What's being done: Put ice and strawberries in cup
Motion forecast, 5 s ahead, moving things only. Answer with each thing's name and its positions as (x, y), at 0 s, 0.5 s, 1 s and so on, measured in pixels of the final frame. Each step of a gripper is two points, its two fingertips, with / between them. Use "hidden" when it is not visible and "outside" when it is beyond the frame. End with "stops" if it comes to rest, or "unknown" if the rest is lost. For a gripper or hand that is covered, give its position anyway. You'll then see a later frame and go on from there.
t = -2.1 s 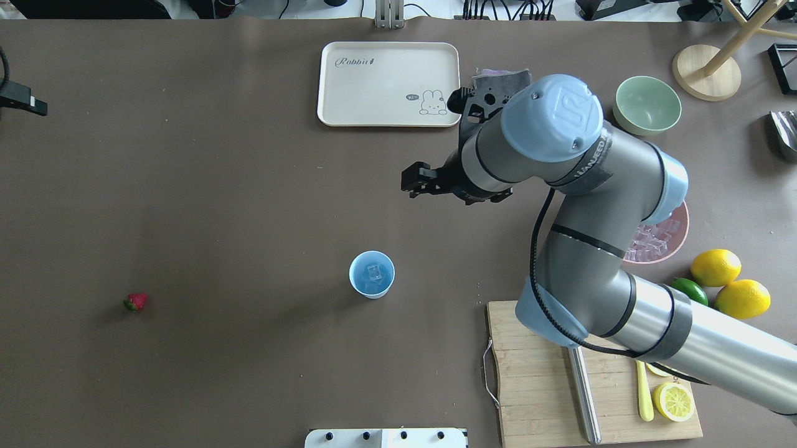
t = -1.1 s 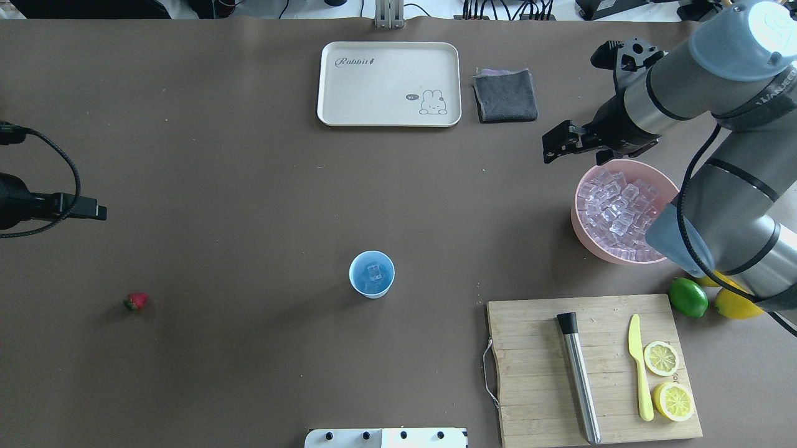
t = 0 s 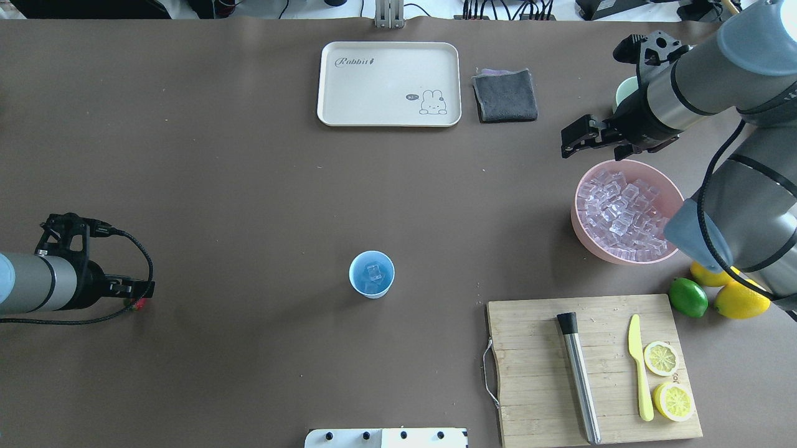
red strawberry: (136, 301) (136, 301) hidden hidden (138, 263) (192, 266) (295, 274) (371, 276) (376, 269) (376, 272) (377, 284)
robot's left gripper: (108, 281)/(153, 287) (115, 287)/(154, 293) (121, 291)/(154, 297) (133, 293)/(147, 296) (110, 268)/(124, 271) (191, 237)/(206, 237) (312, 265)/(328, 263) (366, 271)/(381, 270) (366, 262)/(382, 261) (365, 262)/(380, 261) (347, 265)/(392, 260)

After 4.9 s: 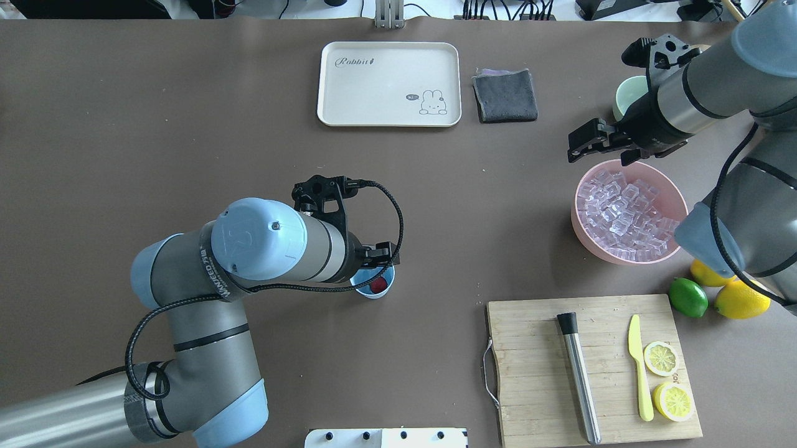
robot's left gripper: (353, 264)/(388, 261) (332, 240)/(383, 234) (226, 146)/(278, 150) (134, 83)/(188, 85) (38, 79)/(95, 80) outside outside outside outside stops
robot's right gripper: (570, 158)/(619, 160) (572, 157)/(620, 160) (595, 151)/(644, 152) (679, 140)/(729, 131) (770, 142)/outside outside outside outside stops

